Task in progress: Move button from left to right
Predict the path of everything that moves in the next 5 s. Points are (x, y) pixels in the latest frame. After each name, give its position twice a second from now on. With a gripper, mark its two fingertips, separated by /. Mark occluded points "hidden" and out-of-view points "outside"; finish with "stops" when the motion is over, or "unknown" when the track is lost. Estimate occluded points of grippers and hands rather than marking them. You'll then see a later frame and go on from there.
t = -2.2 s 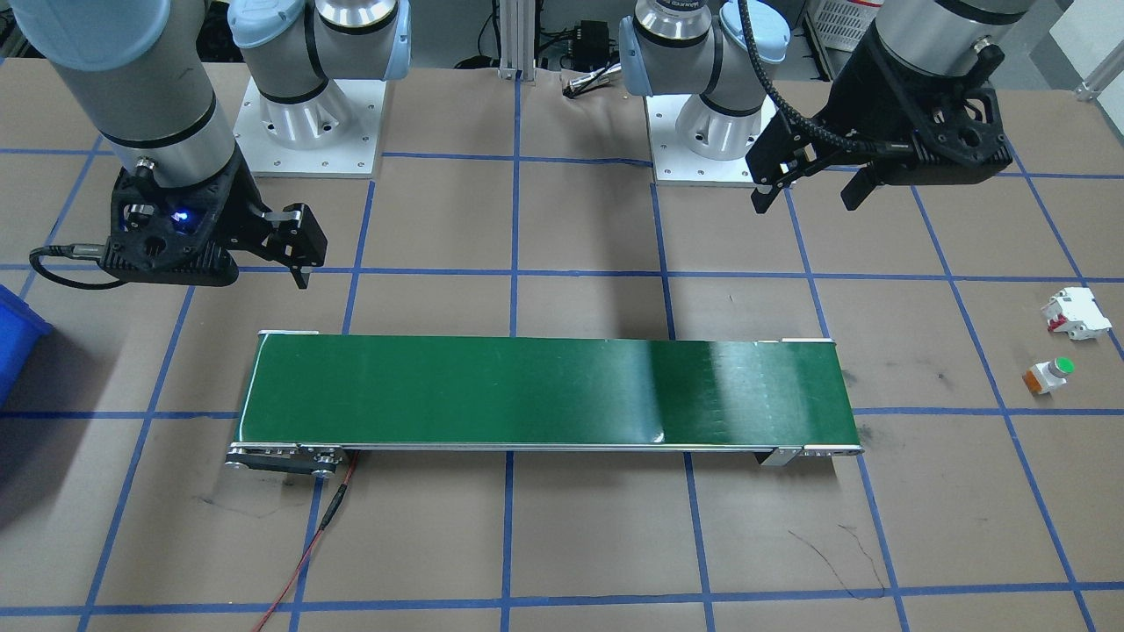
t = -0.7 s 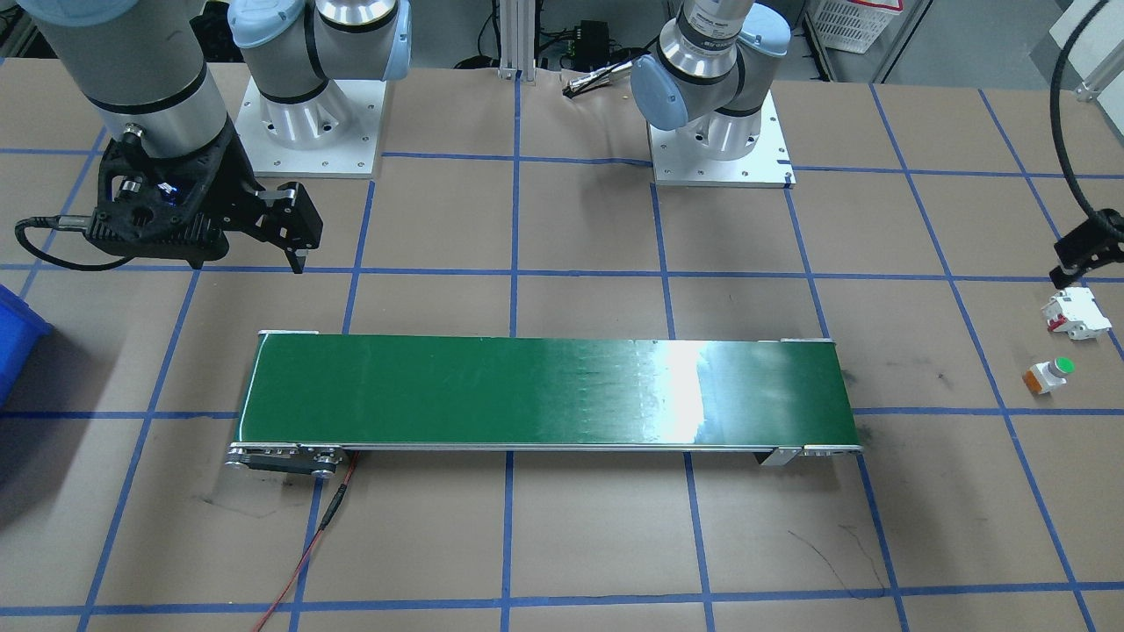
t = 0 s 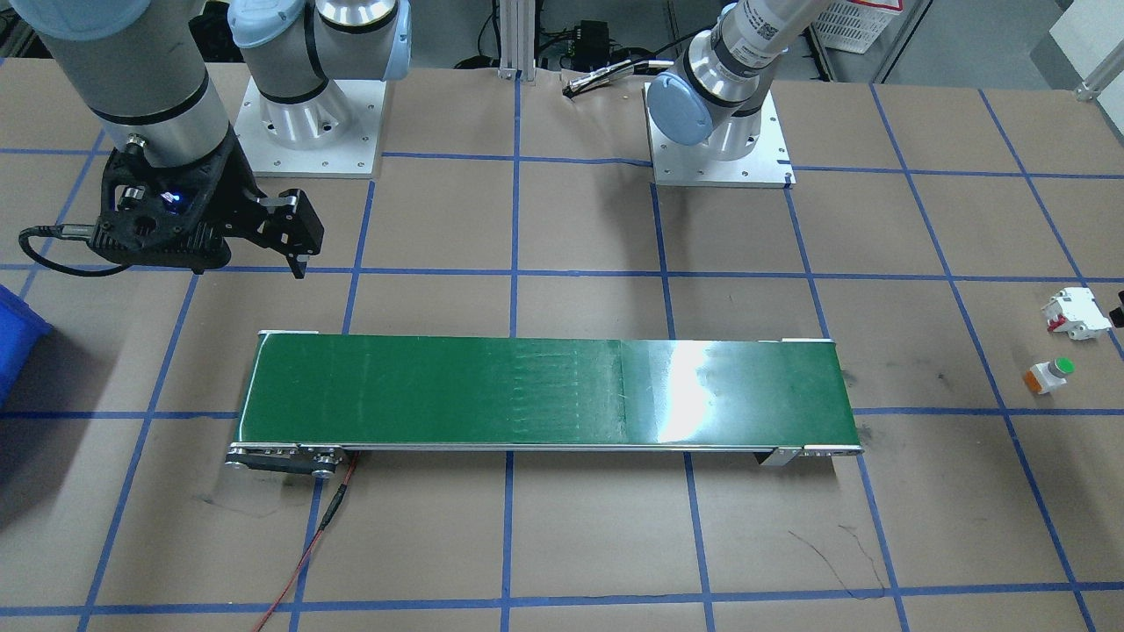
green-capped push button: (1048, 376) (1048, 376) (1048, 376) (1048, 376) (1048, 376) (1051, 375) (1063, 367) (1034, 366) (988, 369) (923, 377) (857, 386)
right gripper: (1115, 323)/(1122, 311) (1080, 341)/(1089, 329) (1045, 360)/(1057, 348) (1035, 367)/(1048, 354) (1031, 370)/(1044, 358) (1030, 373)/(1044, 360) (1045, 363)/(1058, 351) (1011, 360)/(1024, 346) (966, 361)/(977, 347) (905, 369)/(913, 353) (844, 376)/(849, 359)

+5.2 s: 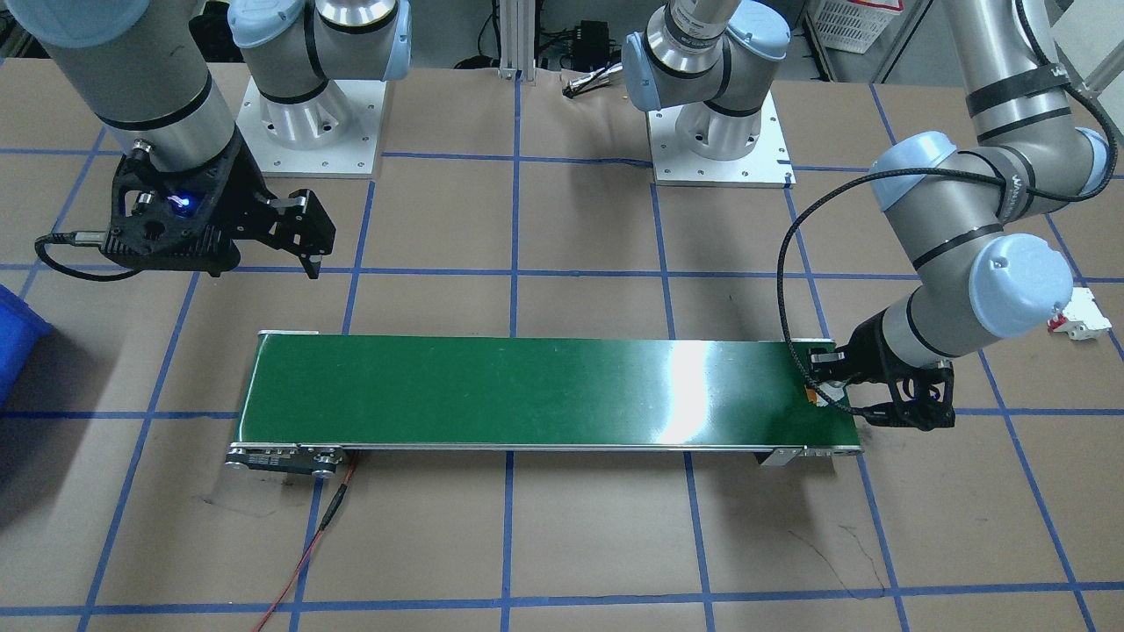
green-capped push button: (825, 390) (795, 392) (764, 395) (728, 397) (683, 396) (637, 395) (592, 394) (546, 393) (493, 394) (439, 394) (381, 390)
left gripper: (313, 277)/(327, 253) (313, 278)/(327, 253) (314, 279)/(328, 254) (326, 294)/(339, 269) (362, 339)/(371, 314) (398, 380)/(403, 354) (433, 386)/(437, 361) (468, 393)/(472, 368) (471, 393)/(475, 371) (458, 392)/(464, 371) (400, 388)/(407, 367)
right gripper: (815, 379)/(818, 362) (802, 341)/(802, 320) (789, 303)/(786, 279) (788, 274)/(783, 248) (812, 265)/(808, 238) (834, 257)/(831, 230) (836, 261)/(832, 234) stops

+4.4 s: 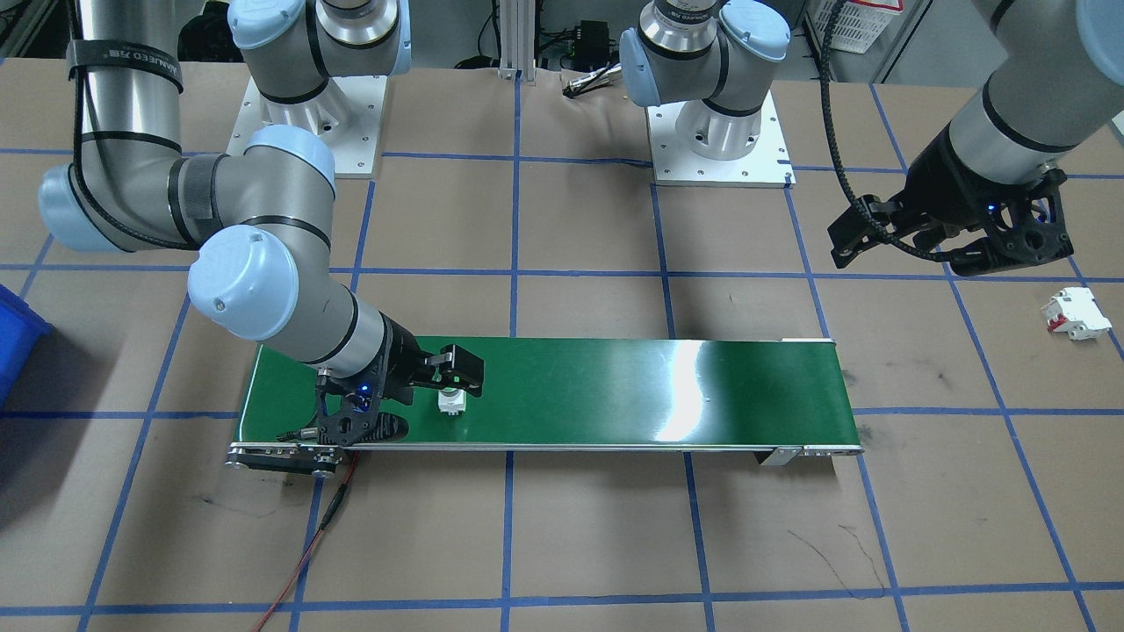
green-capped push button: (451, 395) (394, 391) (336, 387) (297, 384) hidden hidden hidden hidden hidden hidden hidden
left gripper: (471, 393)/(476, 372) (413, 389)/(420, 368) (355, 385)/(363, 363) (316, 383)/(325, 360) outside outside outside outside outside outside outside
right gripper: (840, 267)/(834, 241) (840, 267)/(835, 241) (841, 268)/(836, 242) (841, 269)/(836, 243) (842, 270)/(837, 244) (843, 272)/(837, 245) (847, 276)/(841, 250) (853, 282)/(846, 255) stops

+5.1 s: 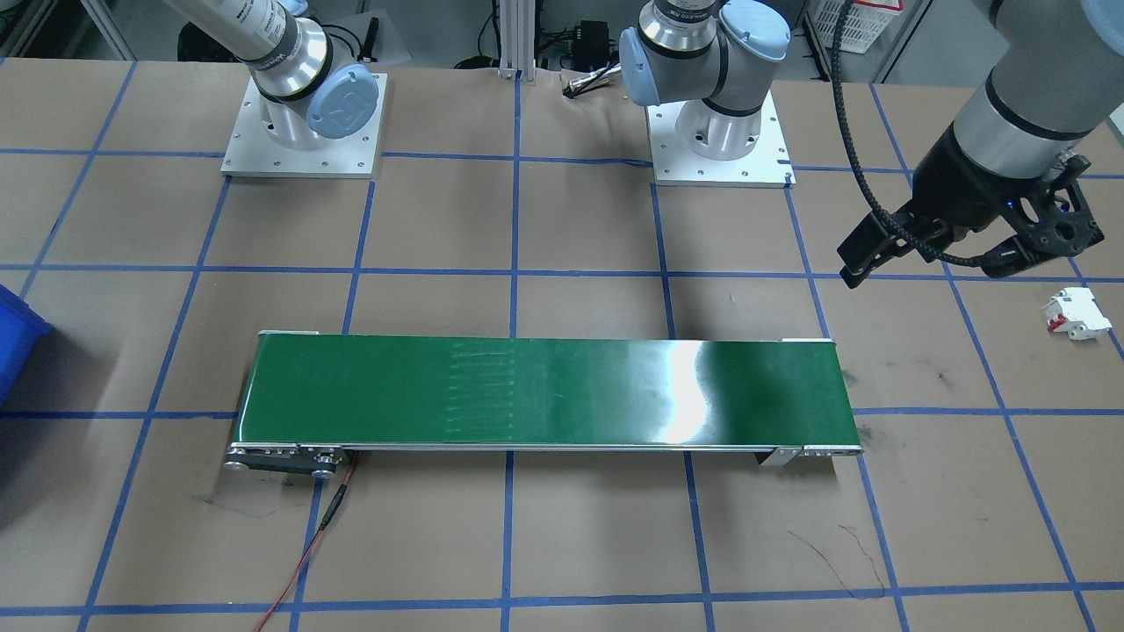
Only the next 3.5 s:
left gripper: outside outside (47, 328)/(54, 300) (176, 321)/(186, 293) (335, 312)/(350, 284) (358, 311)/(375, 284) stops
right gripper: (850, 286)/(843, 262) (848, 286)/(841, 261) (845, 286)/(840, 260) (840, 288)/(835, 261) (835, 289)/(830, 263) (824, 287)/(818, 261) (813, 284)/(805, 258) (806, 283)/(797, 256)

